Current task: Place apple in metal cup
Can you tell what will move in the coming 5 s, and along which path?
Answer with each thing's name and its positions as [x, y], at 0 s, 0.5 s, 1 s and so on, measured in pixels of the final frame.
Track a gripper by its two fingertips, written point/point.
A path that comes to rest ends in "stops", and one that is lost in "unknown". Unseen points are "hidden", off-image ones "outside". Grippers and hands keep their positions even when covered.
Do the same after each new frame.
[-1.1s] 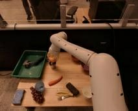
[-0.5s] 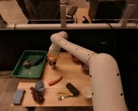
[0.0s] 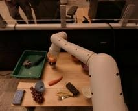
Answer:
yellow-red apple: [52, 59] [51, 59] [51, 62] [52, 62] stops
robot's right gripper: [55, 60]/[46, 56] [56, 61]/[44, 55] stops

